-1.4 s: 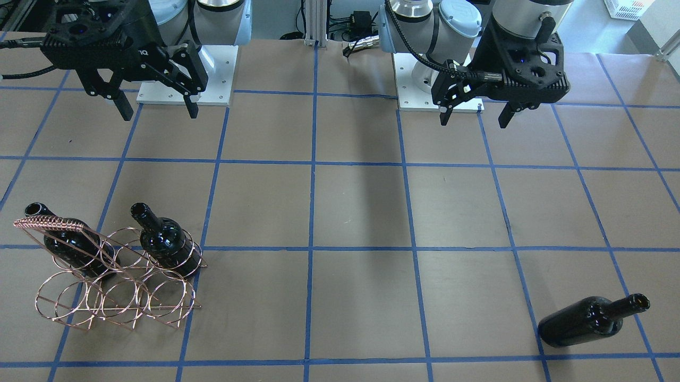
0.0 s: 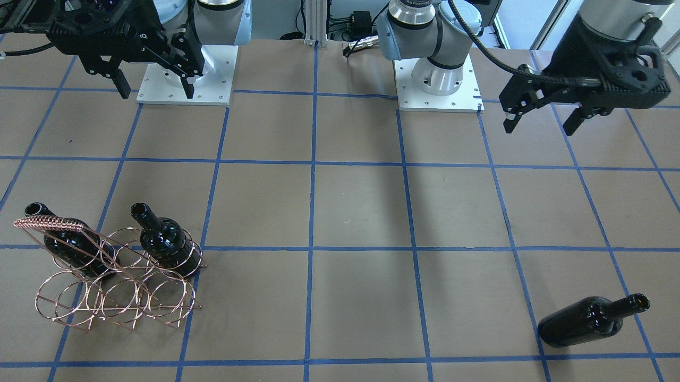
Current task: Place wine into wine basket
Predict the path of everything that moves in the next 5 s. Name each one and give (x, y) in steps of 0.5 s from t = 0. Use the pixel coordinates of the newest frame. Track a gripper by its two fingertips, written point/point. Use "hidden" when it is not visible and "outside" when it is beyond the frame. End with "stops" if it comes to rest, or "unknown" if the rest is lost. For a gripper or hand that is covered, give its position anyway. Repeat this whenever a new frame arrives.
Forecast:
robot's left gripper: (586, 137)/(530, 135) (667, 173)/(610, 173) (679, 227)/(627, 225) (671, 273)/(624, 273) (673, 294)/(626, 295) (661, 305)/(614, 306) (654, 315)/(608, 316) (646, 317)/(605, 317) (635, 317)/(604, 317) (629, 318)/(609, 318) (625, 318)/(610, 318)

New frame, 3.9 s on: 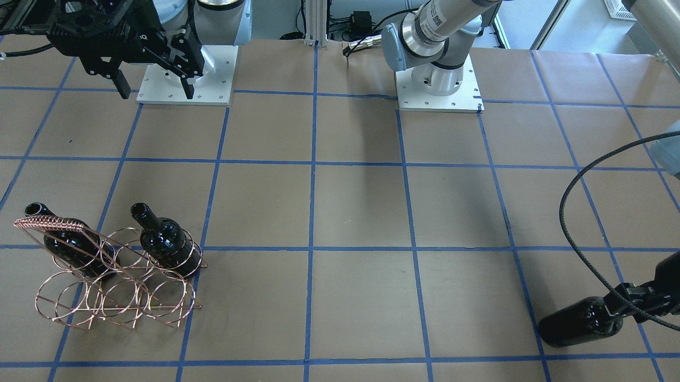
dark wine bottle: (590, 320) (589, 320) (588, 320) (555, 305) (511, 287) (467, 268) (390, 232) (349, 217) (338, 214) stops
robot's left gripper: (635, 317)/(605, 317) (629, 318)/(608, 318) (625, 318)/(610, 318) (628, 311)/(612, 311) (596, 296)/(578, 296) (500, 264)/(483, 264) (410, 223)/(393, 222) (359, 201)/(343, 199) (344, 201)/(342, 201) (350, 202)/(349, 202) (393, 204)/(391, 203)

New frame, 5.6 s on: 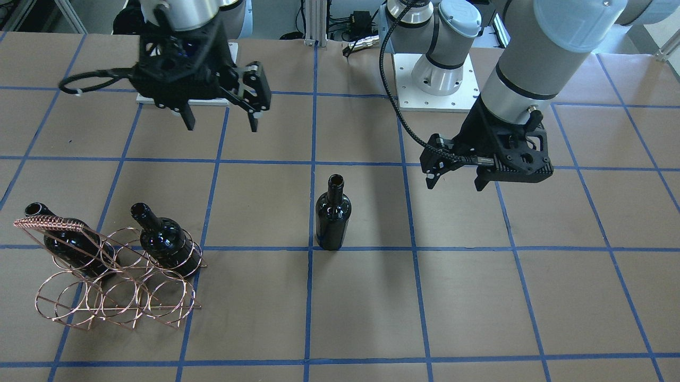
dark wine bottle: (334, 215) (334, 215) (334, 215) (334, 215) (334, 215) (333, 215) (332, 215) (330, 215) (254, 196) (185, 186) (133, 197)
robot's left gripper: (472, 189)/(433, 187) (527, 176)/(481, 179) (563, 155)/(516, 162) (548, 154)/(503, 159) (545, 145)/(499, 149) (544, 143)/(498, 147) (536, 136)/(490, 140) (513, 137)/(464, 138) (511, 137)/(460, 138) (506, 138)/(455, 139) (506, 135)/(454, 135)
robot's right gripper: (251, 131)/(192, 129) (321, 158)/(267, 157) (343, 186)/(293, 184) (348, 201)/(302, 199) (349, 204)/(304, 202) (352, 200)/(314, 198) (342, 200)/(325, 200) (338, 199)/(321, 198) (282, 181)/(264, 180) (145, 150)/(124, 152) (92, 150)/(70, 153)

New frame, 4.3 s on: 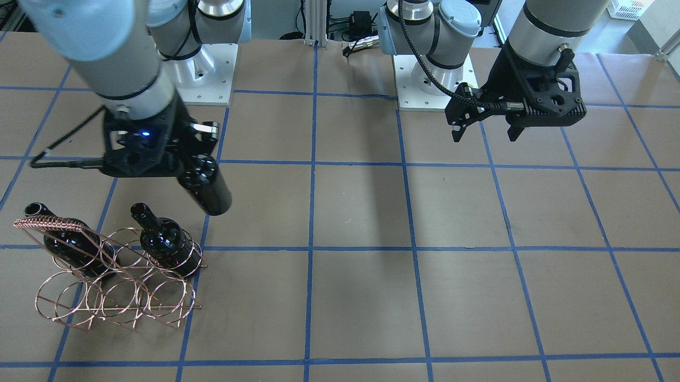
dark wine bottle: (201, 183) (149, 193) (100, 204) (101, 213) (101, 223) (102, 232) (108, 239) (114, 245) stops
robot's left gripper: (507, 138)/(456, 139) (506, 138)/(454, 137) (506, 131)/(455, 130) (505, 130)/(454, 130) (505, 131)/(453, 130) (502, 131)/(451, 130) (497, 132)/(446, 130) (493, 133)/(442, 130) (493, 131)/(442, 128) (500, 139)/(449, 137) (494, 138)/(444, 136)
robot's right gripper: (188, 159)/(168, 160) (95, 144)/(73, 148) (85, 176)/(62, 179) (71, 193)/(47, 197) (74, 204)/(50, 207) (82, 213)/(59, 217) (89, 227)/(67, 232) (102, 233)/(77, 239) (108, 193)/(43, 207) (108, 118)/(37, 126) (141, 103)/(74, 105)

